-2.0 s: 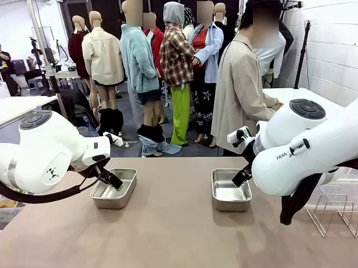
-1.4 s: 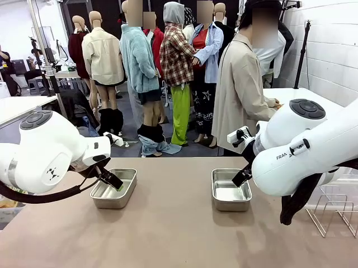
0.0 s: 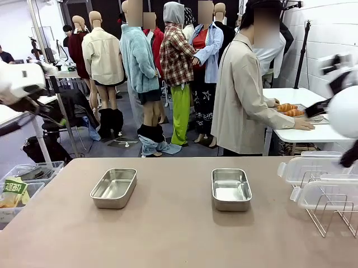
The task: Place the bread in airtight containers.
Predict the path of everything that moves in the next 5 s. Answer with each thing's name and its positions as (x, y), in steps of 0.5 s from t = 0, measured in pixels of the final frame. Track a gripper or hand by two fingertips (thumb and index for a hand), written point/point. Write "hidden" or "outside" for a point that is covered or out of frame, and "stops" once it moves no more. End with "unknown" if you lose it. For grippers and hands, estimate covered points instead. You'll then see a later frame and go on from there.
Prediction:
golden croissant: (293, 113) (286, 111) (279, 109) (269, 105) (256, 106) (209, 117) (194, 125) (187, 131) (180, 135) (175, 138) (179, 137)
golden croissant: (286, 107) (280, 105) (274, 104) (270, 101) (267, 103) (230, 116) (219, 125) (215, 132) (209, 136) (205, 138) (209, 137)
perforated metal tray: (296, 114) (290, 113) (283, 111) (271, 108) (262, 109) (220, 119) (202, 127) (195, 134) (187, 138) (184, 142) (189, 141)
metal tongs: (309, 119) (300, 117) (290, 115) (277, 111) (253, 112) (195, 119) (174, 125) (165, 129) (156, 133) (152, 137) (157, 136)
hand on the left: (309, 121)/(315, 127) (298, 119)/(304, 126) (288, 118)/(294, 124) (270, 114)/(269, 121) (243, 113)/(241, 119) (186, 119)/(181, 125) (167, 122)/(162, 128) (158, 126)/(153, 132) (148, 131)/(143, 136) (143, 136)/(138, 140) (146, 136)/(141, 140)
hand on the right: (276, 106)/(280, 103) (270, 103)/(274, 102) (264, 101)/(269, 100) (263, 98)/(268, 97) (268, 99)/(274, 100) (239, 114)/(246, 116) (233, 125)/(240, 127) (232, 133)/(239, 134) (227, 137)/(234, 138) (224, 140)/(231, 140) (227, 138)/(234, 139)
robot's left gripper: (67, 125)/(45, 115) (31, 123)/(6, 116) (27, 122)/(1, 116) stops
robot's right gripper: (327, 110)/(300, 118) outside outside stops

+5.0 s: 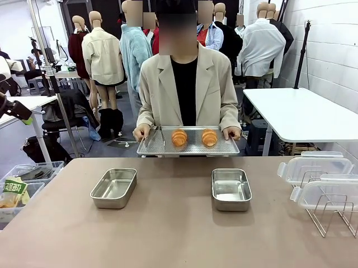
golden croissant: (179, 137) (191, 135) stops
golden croissant: (209, 137) (221, 136) stops
perforated metal tray: (189, 141) (201, 139) (205, 137) (205, 137) stops
metal tongs: (157, 136) (169, 133) (174, 132) (173, 132) stops
hand on the left: (146, 136)/(141, 140) (159, 134)/(154, 136) (163, 132)/(159, 135) stops
hand on the right: (227, 138)/(234, 139) (238, 138)/(245, 138) stops
robot's left gripper: (28, 123)/(3, 116) (43, 124)/(19, 118) (87, 138)/(66, 133) (89, 138)/(68, 134) (103, 159)/(83, 158) (107, 172)/(87, 173) (107, 174)/(88, 175) (112, 186)/(93, 186) (114, 190)/(96, 190) (110, 190)/(101, 189) (107, 190)/(107, 190)
robot's right gripper: outside outside/(353, 109) (304, 116)/(276, 121) (299, 127)/(272, 132) (267, 157)/(243, 162) (260, 175)/(237, 177) (259, 178)/(236, 180) (256, 184)/(233, 186) (251, 189)/(233, 190) (246, 190)/(239, 191) (244, 190)/(243, 190)

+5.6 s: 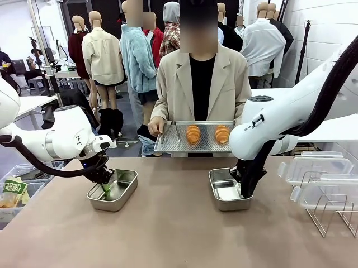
stainless steel container: (113, 190) (117, 184) (119, 173) (118, 159) stops
stainless steel container: (230, 189) (232, 184) (233, 175) (234, 163) stops
golden croissant: (193, 134) (193, 135) (193, 136) (192, 135) (192, 138) (193, 139) (195, 137) (200, 119) (223, 145) (230, 161) (230, 161)
perforated metal tray: (202, 137) (202, 138) (202, 139) (201, 138) (200, 140) (200, 143) (200, 145) (200, 141) (203, 143) (201, 143) (196, 143)
metal tongs: (171, 131) (171, 132) (171, 133) (174, 129) (182, 126) (186, 127) (186, 128) (190, 114) (209, 131) (205, 123) (184, 127)
hand on the left: (161, 132)/(157, 134) (169, 129)/(162, 133) (177, 128)/(166, 132) (180, 124)/(168, 128) (185, 118)/(175, 124) (186, 118)/(179, 126) (184, 118)/(181, 128) (188, 108)/(184, 119) (206, 122)/(201, 134) (200, 116)/(194, 128) (177, 123)/(173, 132)
robot's left gripper: (107, 190)/(107, 190) (107, 190)/(107, 190) (113, 173)/(113, 173) (110, 155)/(110, 155) stops
robot's right gripper: (244, 190)/(243, 190) (244, 190)/(243, 190) (247, 177)/(247, 177) (248, 160)/(247, 160) stops

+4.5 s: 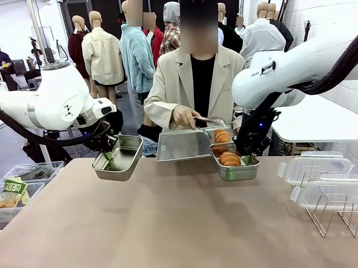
stainless steel container: (234, 162) (234, 162) (234, 162) (234, 162) (233, 164) (231, 173) (234, 181) (235, 184) stops
golden croissant: (230, 161) (230, 161) (230, 161) (230, 161) (229, 163) (227, 173) (230, 181) (231, 184) stops
golden croissant: (222, 137) (216, 138) (210, 138) (211, 137) (215, 137) (216, 137) (217, 137) (218, 136) (219, 137) (218, 134) (201, 125)
perforated metal tray: (201, 143) (196, 143) (191, 143) (191, 143) (193, 141) (195, 140) (196, 139) stops
metal tongs: (205, 123) (184, 127) (176, 133) (178, 132) (182, 131) (184, 130) (187, 130) (195, 128) (203, 128) (204, 127) (189, 121)
hand on the left: (200, 116)/(194, 128) (177, 123)/(173, 132) (167, 128)/(165, 138) (170, 127)/(168, 136) (177, 125)/(173, 134) (182, 123)/(177, 133) (185, 123)/(179, 133) (191, 121)/(187, 132) (197, 120)/(193, 130) (197, 120)/(193, 130) (183, 116)/(180, 125)
hand on the right: (238, 135)/(245, 136) (232, 136)/(239, 137) (228, 137)/(234, 137) (228, 137)/(235, 137) (232, 138)/(239, 138) (234, 138)/(241, 138) stops
robot's right gripper: (248, 163)/(247, 163) (248, 163)/(247, 163) (248, 163)/(247, 163) (248, 163)/(247, 163) (248, 163)/(247, 163) (244, 176)/(243, 176) (247, 181)/(244, 181) (257, 172)/(241, 171) (278, 143)/(252, 146) (315, 127)/(287, 131) (313, 127)/(285, 131)

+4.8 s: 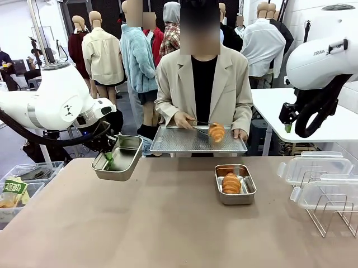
stainless steel container: (117, 158) (117, 158) (117, 158) (117, 158) (117, 158) (117, 158) (117, 160) (116, 163) (116, 166) (111, 183) (107, 189)
golden croissant: (216, 132) (177, 116) (146, 134) (126, 147) (124, 153) (122, 158) (121, 162) (120, 165) (119, 169) (115, 184) (111, 189)
perforated metal tray: (199, 139) (197, 139) (200, 139) (200, 139) (195, 140) (190, 141) (192, 141) (198, 139) (204, 137) (209, 136) (205, 135)
metal tongs: (203, 127) (169, 113) (144, 123) (137, 129) (158, 129) (179, 130) (191, 130) (197, 130) (203, 130) (210, 132) (205, 131)
hand on the left: (195, 120)/(192, 129) (164, 110)/(161, 120) (146, 116)/(137, 120) (140, 121)/(130, 123) (156, 126)/(148, 128) (171, 130)/(166, 134) (181, 132)/(177, 136) (186, 130)/(183, 135) (192, 129)/(189, 134) (201, 122)/(195, 131) (169, 127)/(163, 133)
hand on the right: (235, 138)/(243, 138) (234, 138)/(242, 138) (236, 137)/(244, 138) (235, 137)/(243, 138) (230, 138)/(237, 138) (224, 138)/(231, 139) (226, 138)/(233, 138) (232, 137)/(239, 137) (239, 136)/(246, 136) (244, 136)/(251, 137) (241, 134)/(247, 135)
robot's left gripper: (110, 157)/(110, 157) (110, 157)/(110, 157) (110, 157)/(110, 157) (110, 157)/(110, 157) (110, 157)/(110, 157) (110, 157)/(110, 157) (110, 157)/(110, 157) (110, 157)/(110, 157) (108, 165)/(108, 165) (104, 183)/(104, 183) (100, 190)/(99, 190)

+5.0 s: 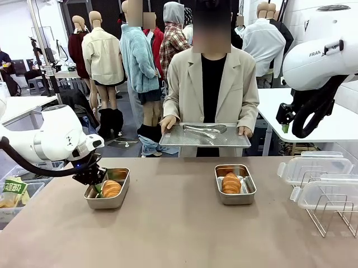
perforated metal tray: (205, 135) (196, 131) (190, 127) (186, 127) (192, 129) (216, 124) (244, 116) (271, 109) (289, 112) (302, 116) (302, 116)
metal tongs: (205, 131) (196, 127) (189, 124) (186, 124) (189, 125) (214, 122) (244, 117) (274, 113) (294, 116) (308, 119) (308, 119)
hand on the left: (169, 127)/(163, 133) (161, 125)/(156, 128) (155, 124)/(150, 127) (152, 124)/(148, 127) (157, 128)/(152, 131) (190, 125)/(186, 129) (230, 120)/(227, 124) (270, 114)/(268, 120) (287, 117)/(288, 122) (296, 120)/(300, 126) (293, 120)/(298, 126)
hand on the right: (241, 134)/(247, 135) (229, 130)/(236, 131) (222, 125)/(228, 127) (219, 125)/(226, 127) (222, 125)/(228, 125) (233, 118)/(238, 118) (245, 110)/(251, 110) (258, 102)/(263, 102) (272, 102)/(277, 101) (282, 103)/(288, 102) (271, 98)/(276, 95)
robot's left gripper: (100, 190)/(99, 190) (101, 190)/(97, 190) (104, 172)/(90, 172) (76, 150)/(53, 151) (62, 145)/(39, 149) stops

